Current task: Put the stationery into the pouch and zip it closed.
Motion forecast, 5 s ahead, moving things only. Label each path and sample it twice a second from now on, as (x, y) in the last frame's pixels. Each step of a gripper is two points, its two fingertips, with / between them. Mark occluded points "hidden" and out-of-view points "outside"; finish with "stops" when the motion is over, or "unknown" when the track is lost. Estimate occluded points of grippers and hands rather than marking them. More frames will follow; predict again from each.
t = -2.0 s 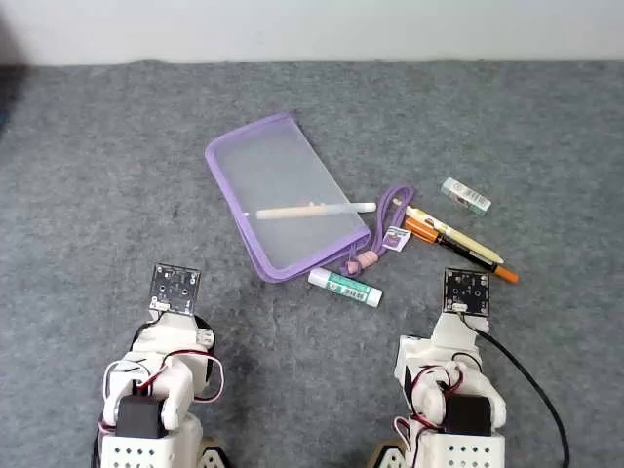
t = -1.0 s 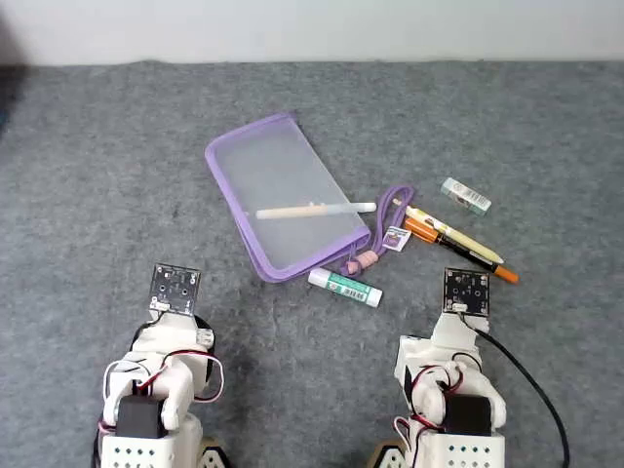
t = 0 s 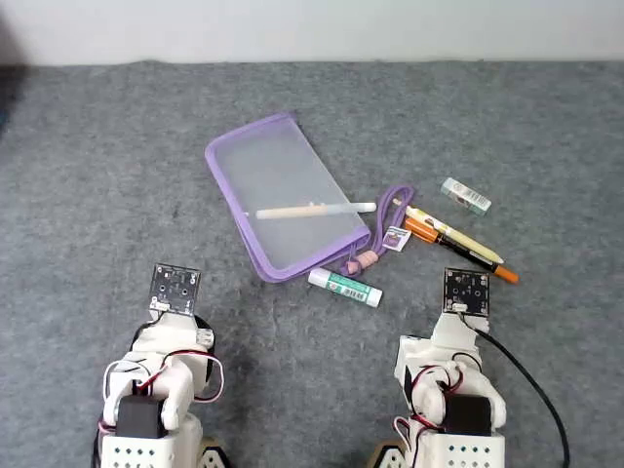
purple mesh zipper pouch: (287, 198) (287, 198) (287, 198) (287, 198) (287, 198) (285, 197) (281, 195) (280, 194) (281, 193) (284, 189) (295, 172)
right gripper: (431, 343)/(441, 344) (429, 332)/(443, 335) (432, 309)/(452, 313) (433, 285)/(454, 278) (405, 262)/(420, 240) (372, 259)/(382, 233) (365, 259)/(374, 236) (365, 254)/(369, 245) (365, 248)/(369, 240) (368, 236)/(372, 229) (379, 197)/(384, 190)

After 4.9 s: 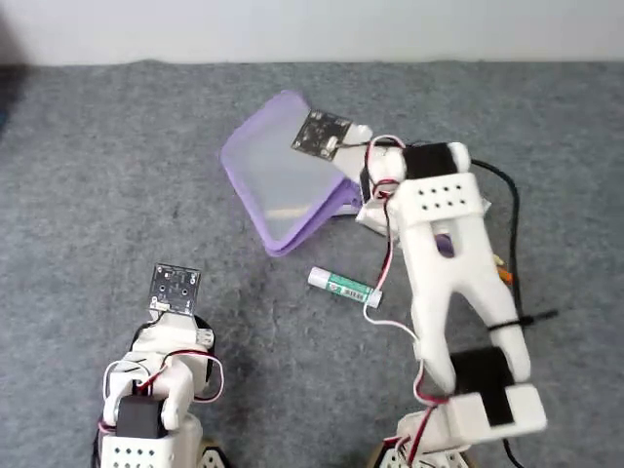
purple mesh zipper pouch: (291, 173) (312, 168) (300, 180) (288, 194) (275, 207) (264, 218) (259, 215) (253, 213) (250, 210) (247, 205) (252, 203)
left gripper: (179, 330)/(189, 331) (179, 330)/(189, 331) (179, 330)/(189, 331) (172, 310)/(191, 311) (159, 276)/(195, 277) (153, 249)/(202, 250) (173, 248)/(221, 250) (193, 247)/(241, 250) (189, 240)/(230, 240) (191, 234)/(218, 233) (202, 236)/(211, 237)
right gripper: (377, 204)/(382, 197) (383, 170)/(389, 164) (348, 196)/(354, 190) (326, 215)/(331, 208) (311, 229)/(317, 223) (297, 240)/(303, 234) (287, 239)/(293, 232) (277, 237)/(283, 230) (275, 236)/(281, 230) (271, 239)/(277, 232) (278, 243)/(284, 236)

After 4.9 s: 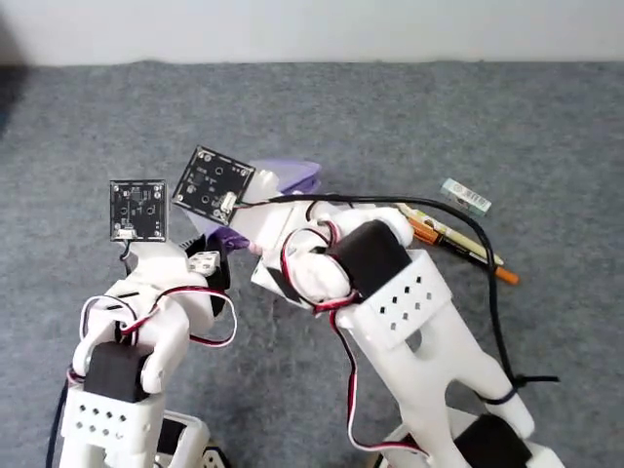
purple mesh zipper pouch: (251, 201) (256, 212) (244, 219) (234, 225) (232, 230) stops
pale yellow pen: (449, 231) (449, 231) hidden hidden hidden hidden (449, 231) (449, 231) (446, 237) (436, 240) (436, 240)
left gripper: (204, 235)/(214, 236) (194, 242)/(202, 242) (178, 246)/(186, 246) (165, 249)/(173, 249) stops
right gripper: (270, 246)/(276, 239) (312, 231)/(318, 224) (342, 219)/(348, 212) (365, 212)/(372, 204) (363, 228)/(378, 213) (397, 243)/(425, 223) (436, 236)/(462, 218) (434, 244)/(454, 220) (432, 247)/(444, 229) (430, 243)/(438, 233) (438, 223)/(447, 214)

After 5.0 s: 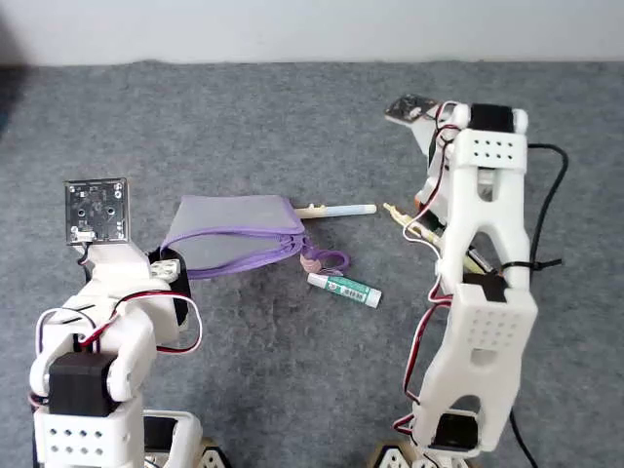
purple mesh zipper pouch: (233, 234) (233, 234) (230, 225) (227, 216) stops
orange and black marker: (461, 245) (462, 255) (357, 204) (252, 152) (231, 160) (232, 182) (232, 205) stops
left gripper: (161, 249)/(169, 249) (161, 249)/(169, 249) (158, 233)/(166, 233) (156, 217)/(164, 218) stops
right gripper: (438, 223)/(447, 214) (437, 213)/(449, 205) (337, 162)/(356, 155) (236, 111)/(264, 105) (251, 117)/(275, 111) (293, 138)/(311, 131) (336, 160)/(348, 150) (393, 208)/(411, 199) (407, 225)/(427, 211) (409, 232)/(426, 218) (408, 232)/(419, 223)

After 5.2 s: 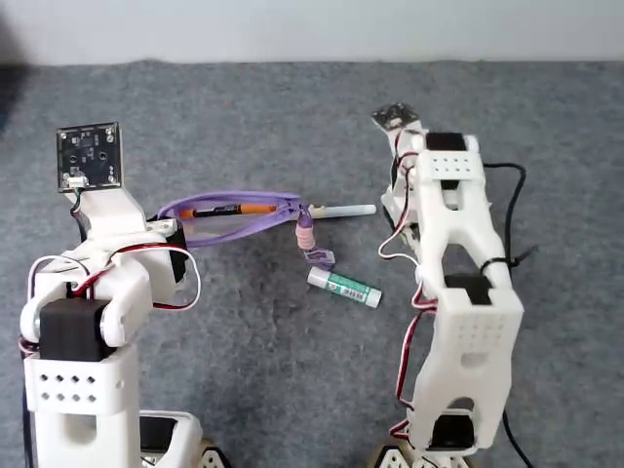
pale yellow pen: (424, 251) (386, 242) (348, 234) (300, 214) (247, 185) (233, 190) (247, 214) stops
right gripper: (408, 232)/(416, 225) (370, 217)/(383, 210) (333, 201)/(351, 195) (288, 182)/(307, 175) (237, 159)/(258, 152) (230, 167)/(253, 158) (268, 177)/(296, 165) (363, 209)/(384, 202) (450, 201)/(478, 191) (456, 202)/(477, 180) (455, 202)/(472, 182)

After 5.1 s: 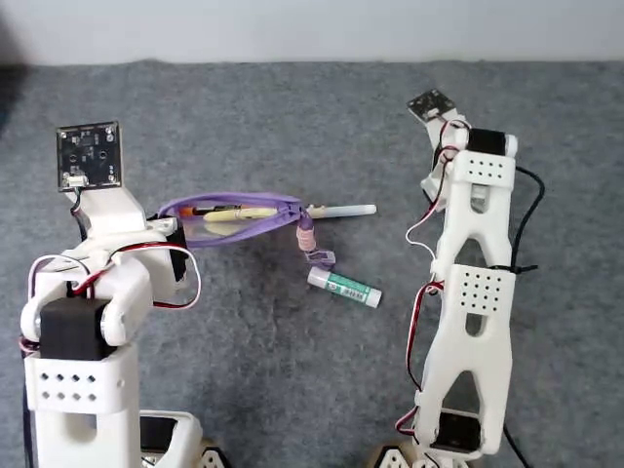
orange and black marker: (232, 210) (232, 210) (232, 210) (232, 210) (229, 209) (225, 209) (224, 209) (223, 209) stops
eraser with barcode sleeve: (466, 197) hidden (454, 199) (403, 222) (308, 204) (226, 183) (222, 188) (219, 194) (216, 201) (215, 210) (218, 217)
right gripper: (455, 202)/(471, 182) (452, 196)/(468, 184) (446, 187)/(463, 182) (390, 201)/(410, 196) (293, 182)/(317, 178) (209, 161)/(237, 158) (204, 170)/(230, 164) (200, 180)/(224, 169) (195, 190)/(217, 175) (192, 200)/(214, 184) (193, 203)/(216, 188)

